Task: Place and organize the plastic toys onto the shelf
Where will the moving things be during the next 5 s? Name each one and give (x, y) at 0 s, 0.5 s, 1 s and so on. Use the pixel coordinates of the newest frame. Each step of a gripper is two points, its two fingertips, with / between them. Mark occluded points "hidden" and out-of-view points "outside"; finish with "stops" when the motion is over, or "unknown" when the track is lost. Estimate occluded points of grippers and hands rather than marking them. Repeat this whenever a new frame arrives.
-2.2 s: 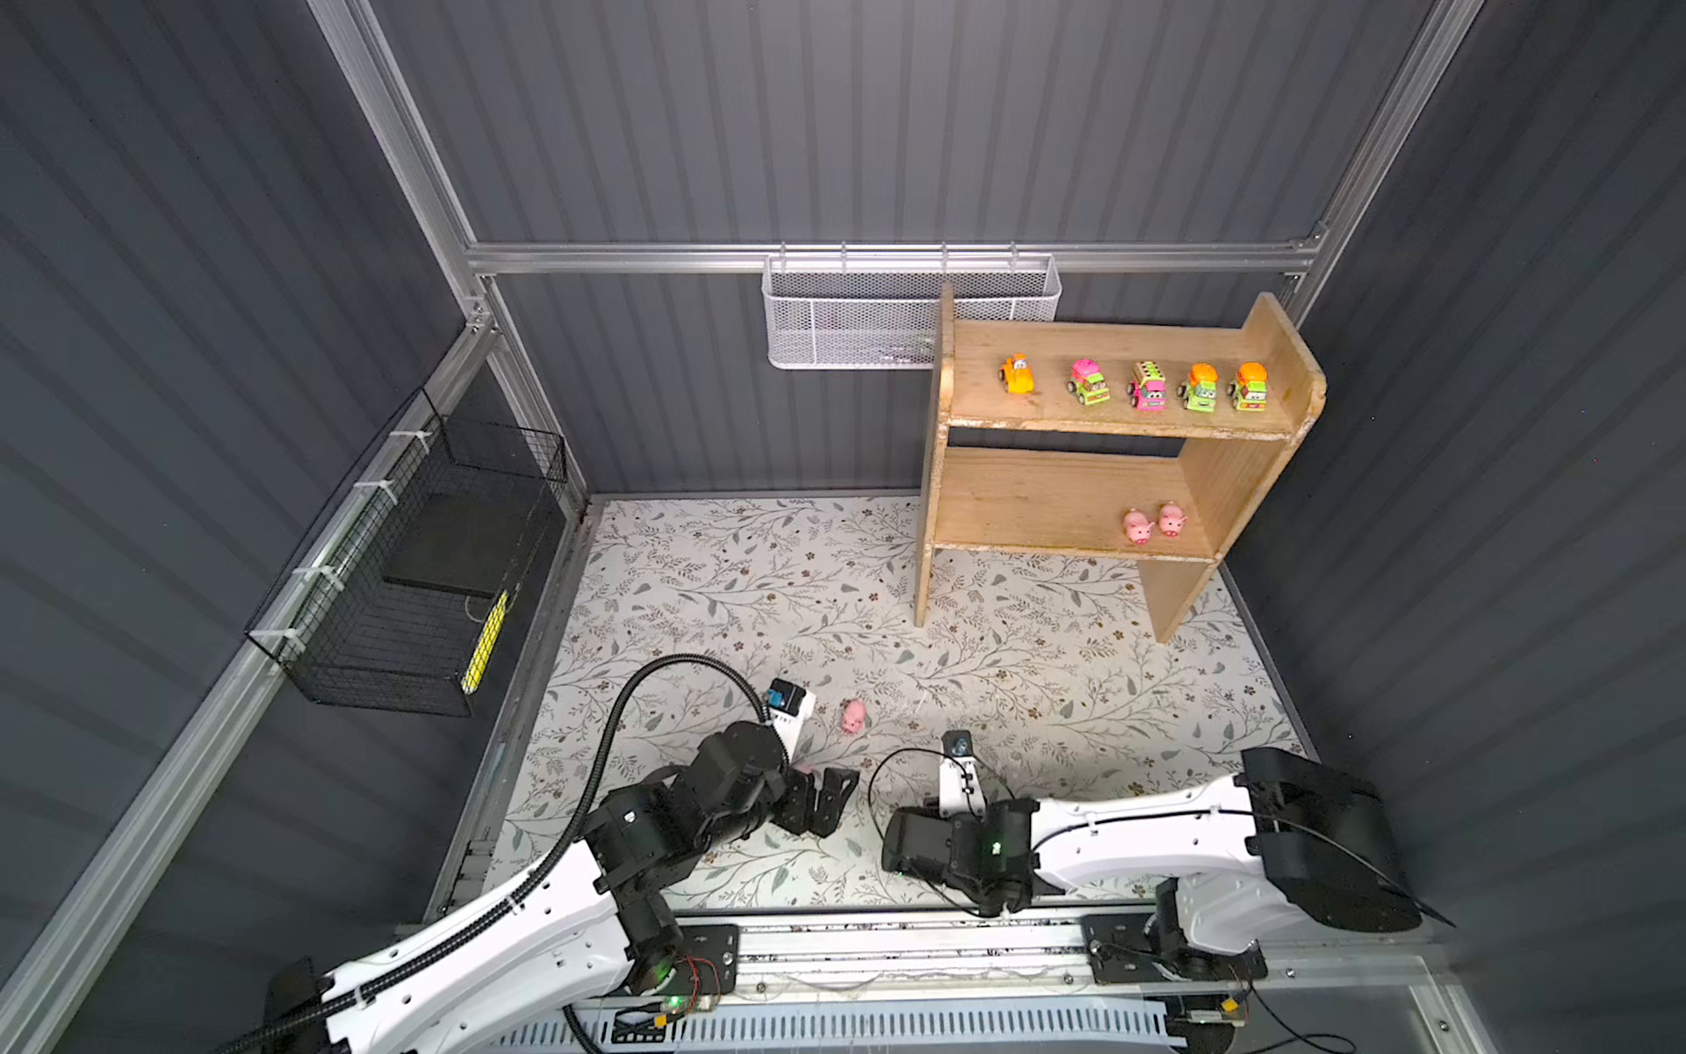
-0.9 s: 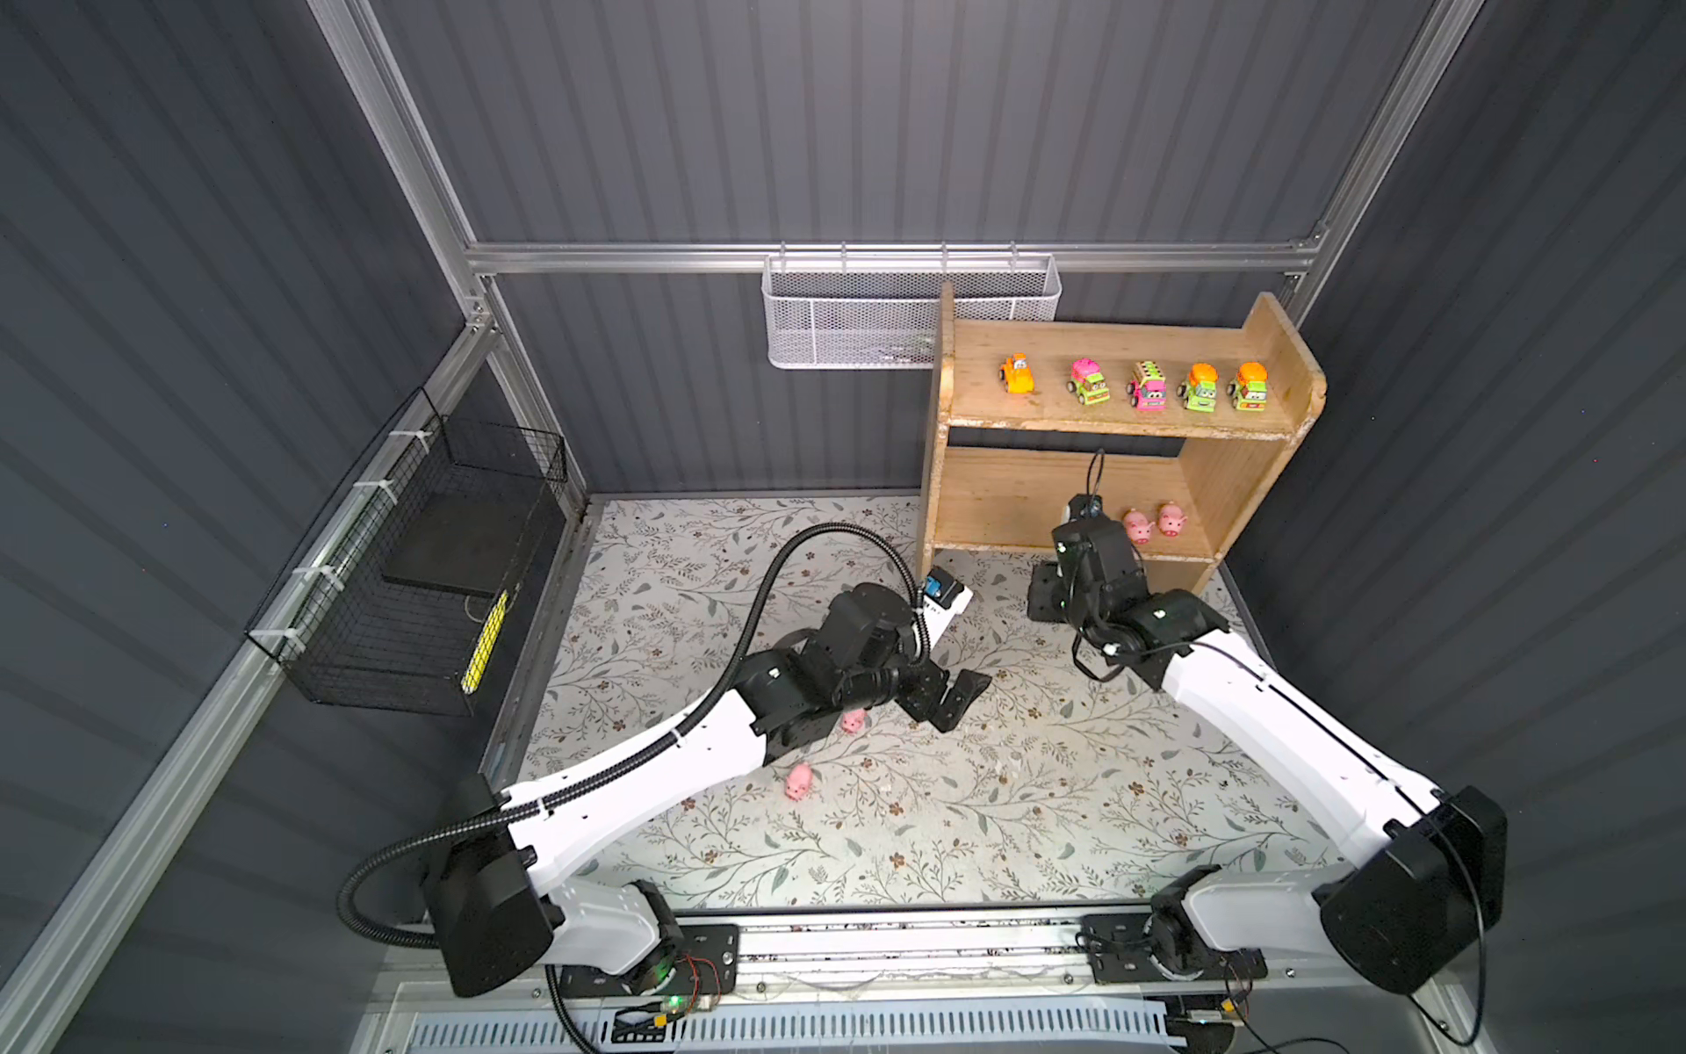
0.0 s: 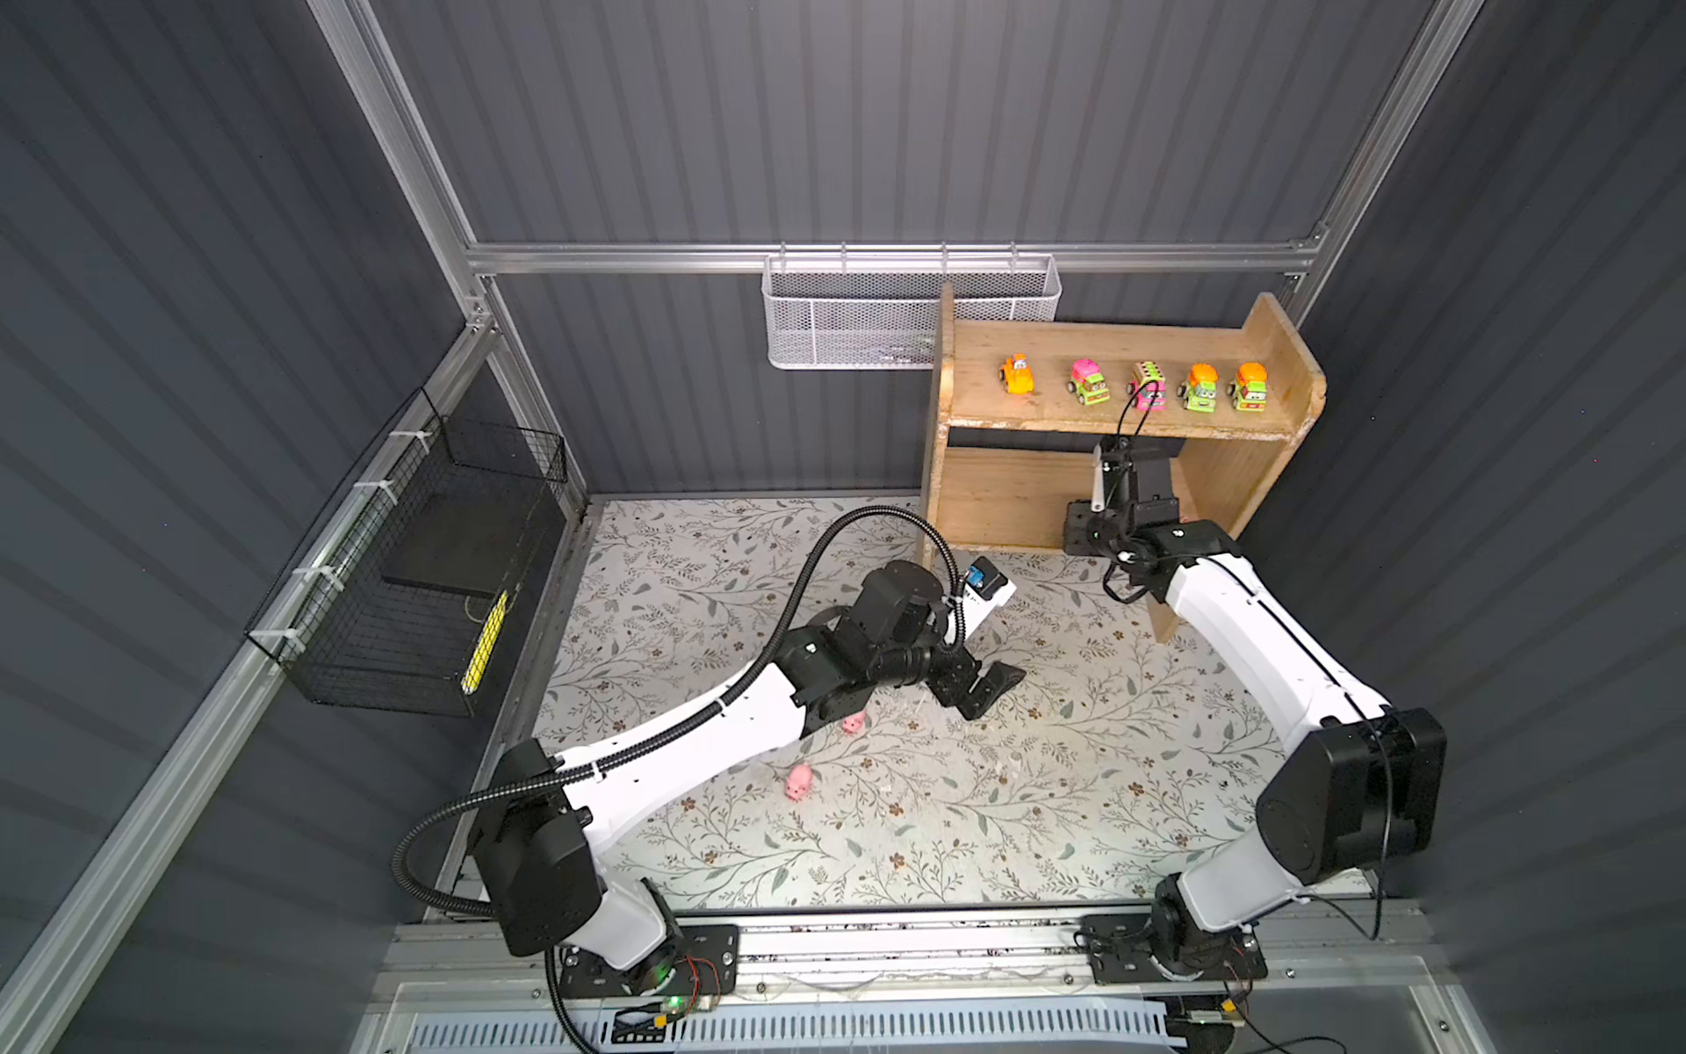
robot's left gripper: (973, 618)/(1023, 676) (980, 611)/(1031, 669) (980, 611)/(1031, 670) (980, 611)/(1030, 669) (976, 606)/(1027, 666) (939, 623)/(993, 681) (850, 692)/(909, 738) (787, 740)/(848, 769) (775, 749)/(837, 773) stops
robot's right gripper: (1075, 520)/(1097, 521) (1088, 521)/(1111, 522) (1088, 522)/(1116, 524) (1084, 522)/(1120, 524) (1087, 516)/(1131, 522) (1091, 542)/(1139, 550) (1013, 640)/(1066, 640) (906, 716)/(957, 708) (831, 702)/(881, 695) (829, 713)/(877, 706) (854, 725)/(903, 718)

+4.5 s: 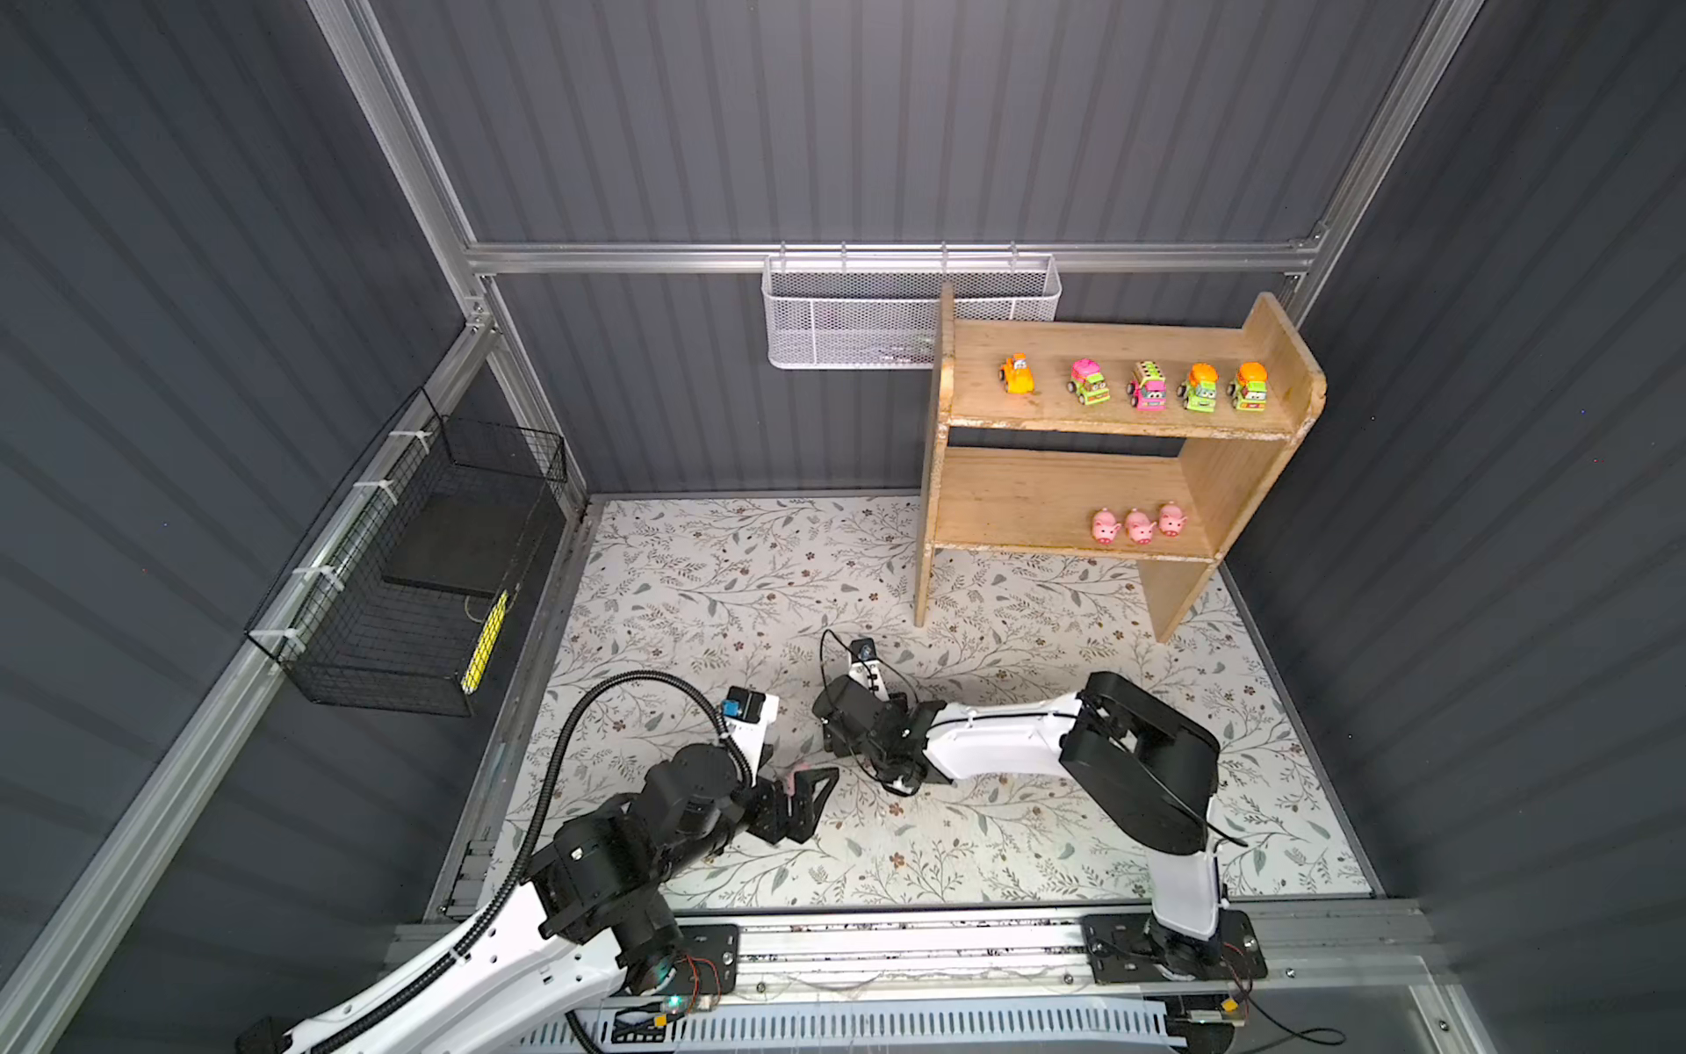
robot's left gripper: (775, 751)/(837, 775) (779, 752)/(841, 776) (775, 750)/(838, 774) (777, 752)/(842, 775) (785, 751)/(850, 773) (790, 744)/(855, 767) (794, 738)/(859, 763) (809, 726)/(874, 754) (847, 698)/(910, 731) (884, 660)/(947, 700) (903, 642)/(964, 687)
robot's right gripper: (829, 713)/(877, 706) (854, 725)/(903, 718) (843, 727)/(889, 714) (846, 713)/(884, 699) (844, 713)/(872, 702) (859, 714)/(874, 708) (882, 704)/(897, 699) (948, 653)/(965, 650) (1028, 568)/(1046, 568) (1064, 531)/(1082, 533) (1065, 515)/(1083, 518)

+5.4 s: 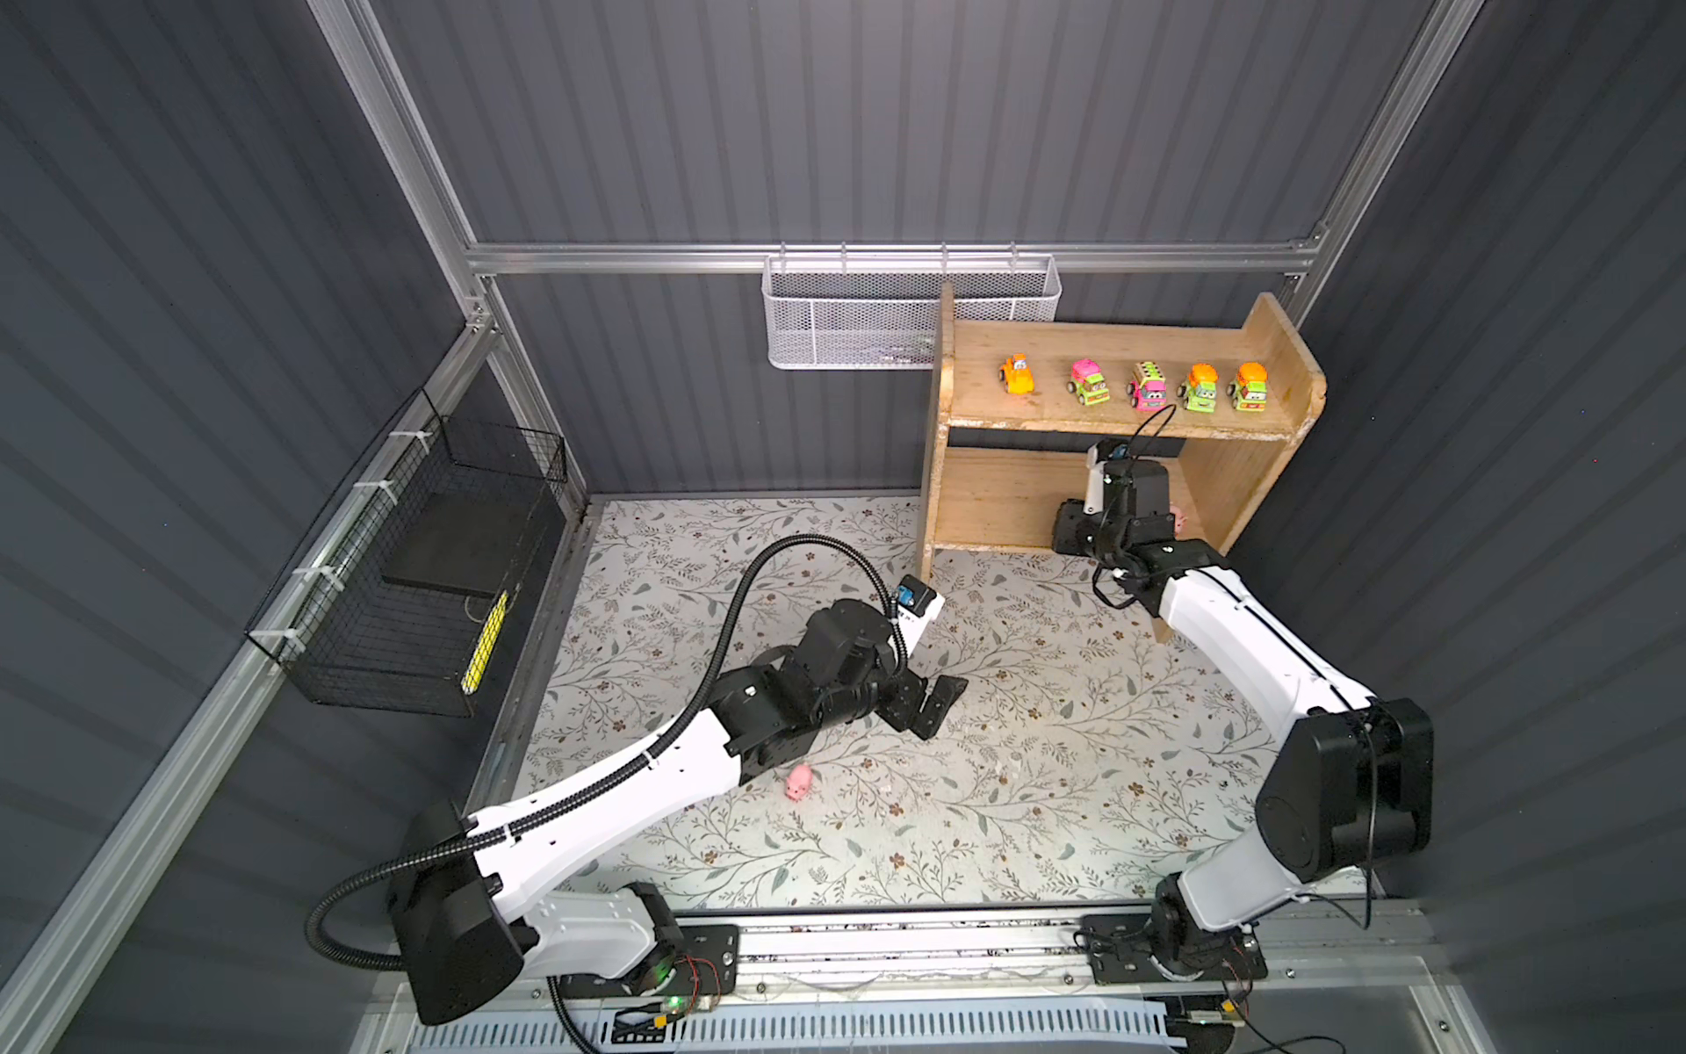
robot's left gripper: (904, 639)/(965, 685) (903, 638)/(964, 685) (897, 634)/(958, 681) (865, 643)/(929, 689) (795, 692)/(863, 726) (756, 769)/(821, 780) (750, 807)/(810, 809) (771, 800)/(822, 804) (777, 791)/(821, 794) (783, 780)/(820, 784) (788, 779)/(822, 783)
robot's right gripper: (1058, 515)/(1076, 517) (1052, 513)/(1080, 517) (1052, 505)/(1088, 510) (1056, 509)/(1095, 517) (1029, 601)/(1072, 605) (947, 717)/(992, 709) (940, 713)/(995, 702) (972, 714)/(1034, 704) (996, 725)/(1060, 715) (984, 751)/(1043, 740) (979, 778)/(1032, 770)

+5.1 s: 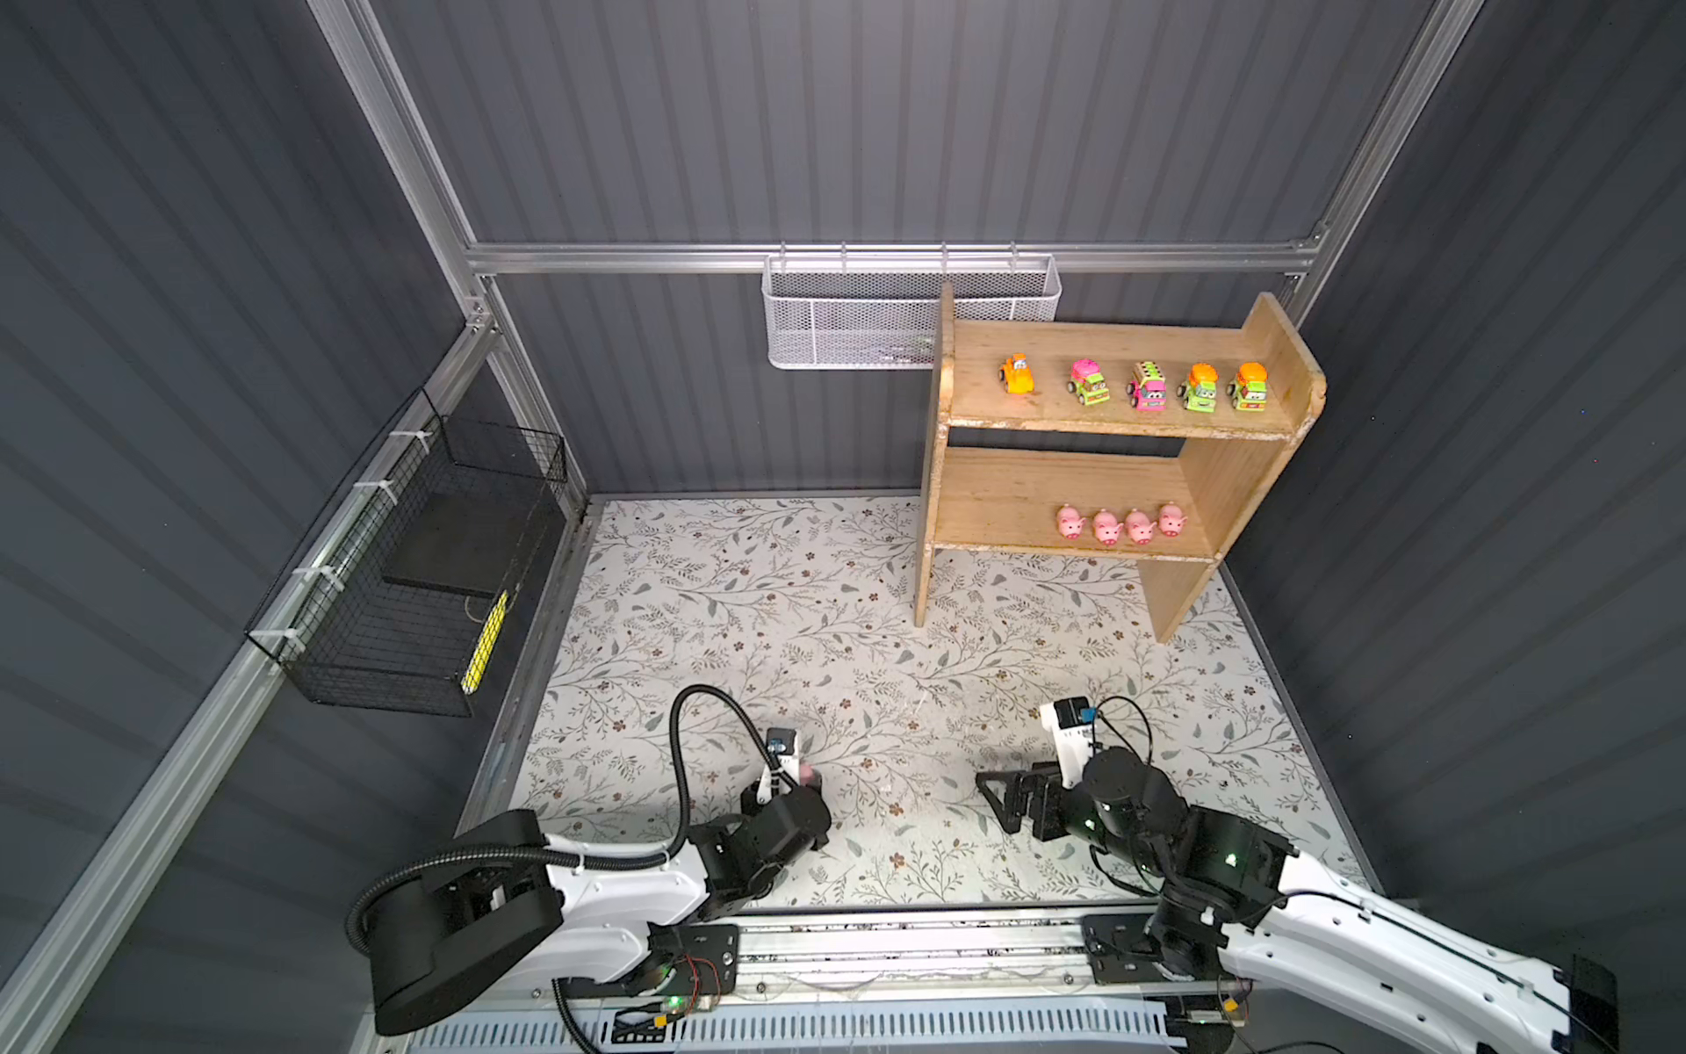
robot's left gripper: (789, 779)/(820, 782) (800, 776)/(816, 778) (837, 748)/(854, 751) (899, 690)/(915, 693) (983, 595)/(1000, 600) (993, 552)/(1008, 555) (1003, 528)/(1019, 531) (999, 522)/(1015, 525) (1004, 515)/(1021, 517) stops
robot's right gripper: (979, 778)/(1032, 770) (982, 777)/(1035, 769) (996, 773)/(1048, 764) (1029, 760)/(1084, 752) (1079, 739)/(1138, 738) (1115, 729)/(1176, 734) (1113, 709)/(1183, 713) (1118, 701)/(1189, 705) (1129, 700)/(1201, 705) (1141, 706)/(1215, 713) (1146, 706)/(1219, 714)

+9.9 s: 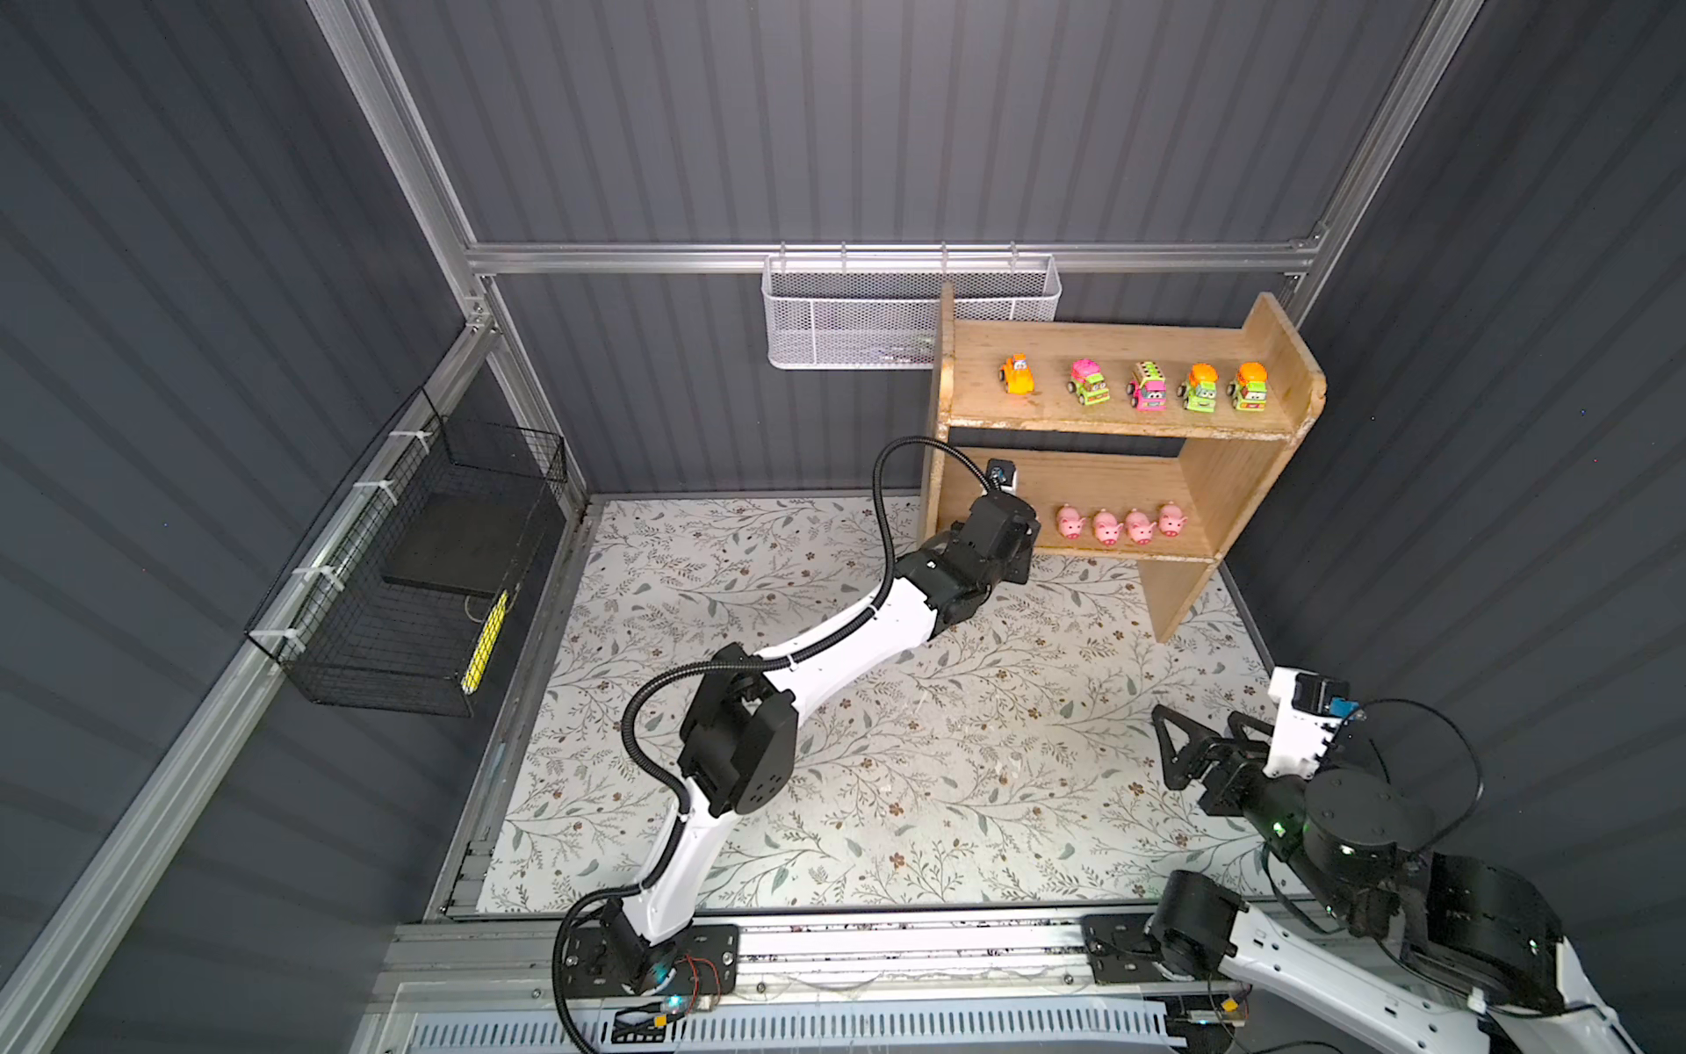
robot's left gripper: (994, 525)/(1012, 528) (995, 526)/(1014, 529) (998, 526)/(1016, 529) (990, 525)/(1018, 530) (951, 541)/(986, 546) (853, 605)/(929, 624) (726, 674)/(804, 687) (652, 667)/(731, 664) (620, 661)/(688, 647) (620, 659)/(685, 642) (644, 635)/(706, 626)
robot's right gripper: (1155, 708)/(1226, 716) (1158, 711)/(1230, 718) (1158, 712)/(1230, 719) (1158, 711)/(1230, 719) (1159, 705)/(1234, 712) (1114, 683)/(1197, 682) (1061, 665)/(1136, 672) (1090, 623)/(1159, 643) (1124, 618)/(1193, 641) (1115, 618)/(1182, 634) (1110, 622)/(1175, 636)

